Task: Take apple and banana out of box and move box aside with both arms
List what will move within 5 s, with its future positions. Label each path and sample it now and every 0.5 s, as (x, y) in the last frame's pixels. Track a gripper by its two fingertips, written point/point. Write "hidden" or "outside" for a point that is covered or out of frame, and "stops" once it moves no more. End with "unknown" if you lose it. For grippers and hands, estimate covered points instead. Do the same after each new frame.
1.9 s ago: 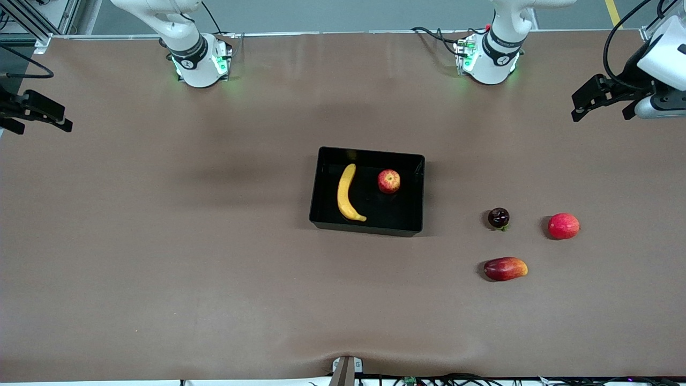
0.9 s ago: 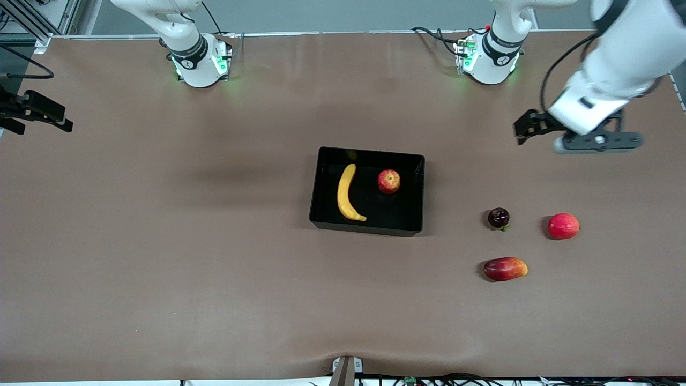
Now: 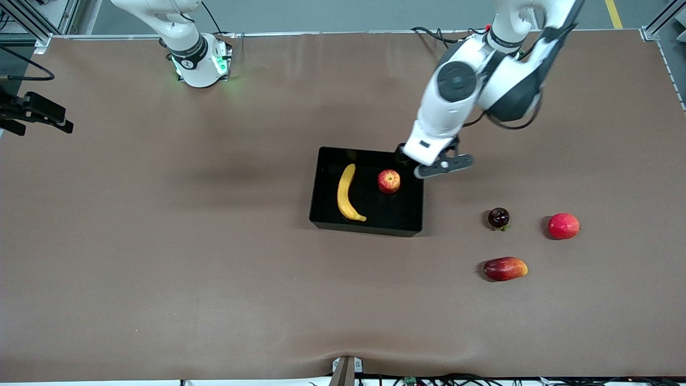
red-yellow apple: (389, 181) (389, 181) (389, 181) hidden hidden hidden hidden (523, 229) (540, 248) (549, 257) (555, 263)
robot's left gripper: (405, 162)/(437, 155) (384, 173)/(412, 166) (376, 178)/(403, 171) (377, 184)/(402, 178) (377, 190)/(397, 184) (405, 192)/(431, 187) (470, 206)/(497, 205) (510, 229)/(537, 229) (530, 248)/(556, 250) (542, 259)/(567, 263) (545, 264)/(568, 269)

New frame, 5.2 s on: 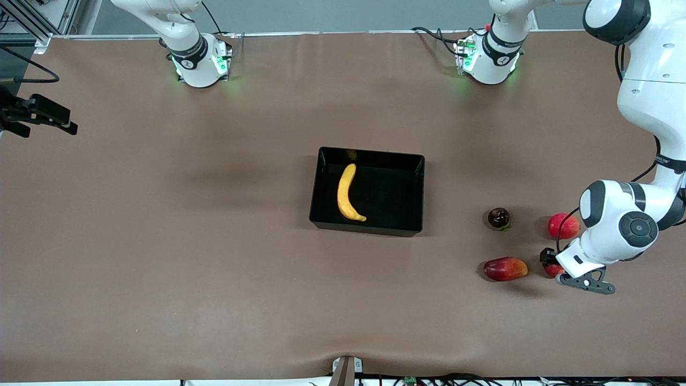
robot's left gripper: (546, 264)/(569, 269) (547, 266)/(579, 272) (537, 262)/(570, 266) (482, 242)/(515, 240) (425, 219)/(457, 217) (369, 195)/(401, 192) (342, 182)/(371, 183) (331, 182)/(358, 182) (337, 186)/(356, 187) (339, 190)/(350, 192) (340, 183)/(351, 184)
robot's right gripper: (31, 133)/(75, 131) (31, 133)/(75, 131) (30, 133)/(74, 131) (30, 133)/(74, 131) (30, 133)/(74, 131) (30, 133)/(74, 131) (30, 133)/(74, 131) (30, 133)/(74, 131) (30, 133)/(74, 131) (37, 139)/(80, 137) (44, 146)/(86, 143)

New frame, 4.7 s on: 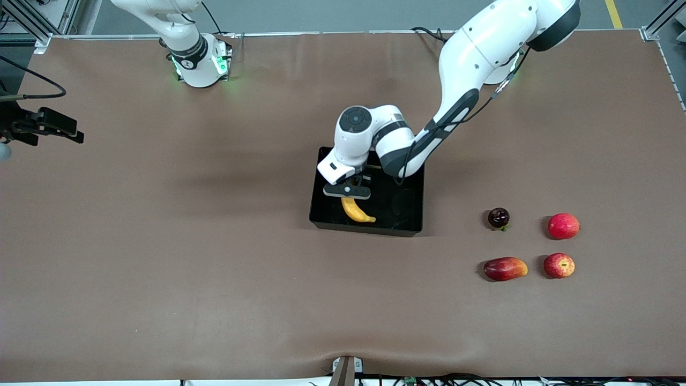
yellow banana: (353, 197) (358, 195) (375, 200) (429, 210) (487, 211) (513, 213) (527, 214) (531, 216) (530, 219) (526, 221) (522, 223)
black rectangular box: (368, 191) (368, 191) (368, 191) (368, 191) (368, 191) (368, 191) (368, 191) (368, 192) (352, 207) (305, 216) (244, 215)
robot's left gripper: (339, 190)/(350, 191) (341, 181)/(353, 182) (357, 188)/(369, 190) (416, 191)/(429, 195) (481, 188)/(493, 194) (508, 186)/(520, 192) (518, 196)/(530, 202) (524, 198)/(534, 204) (525, 203)/(535, 209) (516, 208)/(527, 214) (514, 210)/(524, 216)
robot's right gripper: (39, 141)/(81, 139) (58, 156)/(97, 154) (106, 163)/(142, 160) (159, 168)/(193, 169) (229, 173)/(262, 175) (277, 179)/(307, 180) (300, 184)/(324, 185) (316, 183)/(319, 183) (308, 190)/(309, 190) (255, 202)/(257, 202) (186, 209)/(188, 209)

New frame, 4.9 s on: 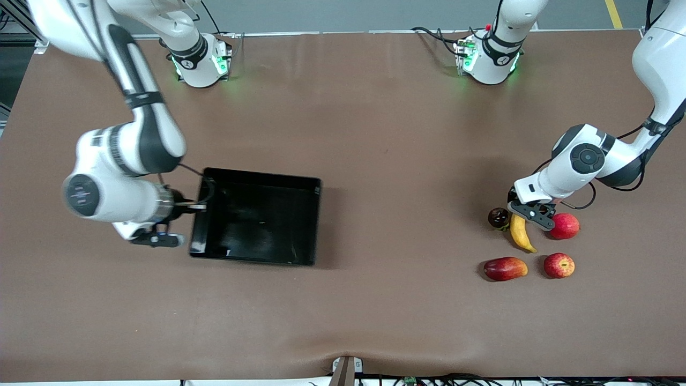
black rectangular box: (257, 217) (211, 209) (169, 201) (163, 199) stops
robot's left gripper: (514, 210)/(524, 216) (515, 210)/(525, 216) (515, 210)/(525, 216) (515, 210)/(525, 216) (516, 209)/(528, 216) (514, 207)/(541, 221) (517, 207)/(546, 220) (536, 203)/(572, 214) (572, 205)/(615, 214) (548, 211)/(591, 222) (481, 214)/(522, 218)
robot's right gripper: (200, 208)/(202, 208) (142, 205)/(144, 205) (112, 194)/(114, 194) (111, 194)/(113, 194) (104, 193)/(117, 193) (92, 208)/(122, 201) (76, 208)/(112, 196) (56, 171)/(96, 154) (52, 122)/(96, 117) (50, 117)/(91, 116) (37, 124)/(81, 122)

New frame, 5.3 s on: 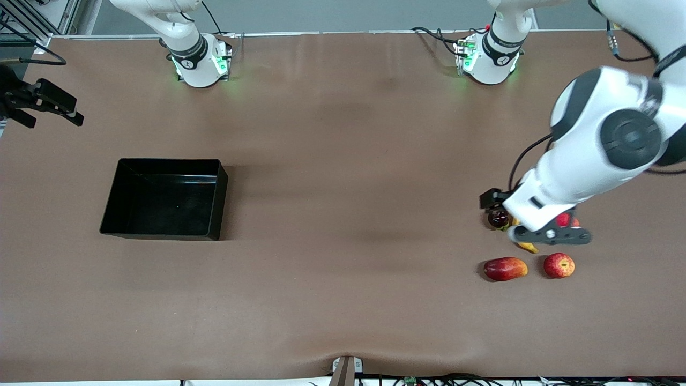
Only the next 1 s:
robot's left gripper: (487, 209)/(528, 211) (558, 187)/(605, 188) (575, 141)/(624, 140)

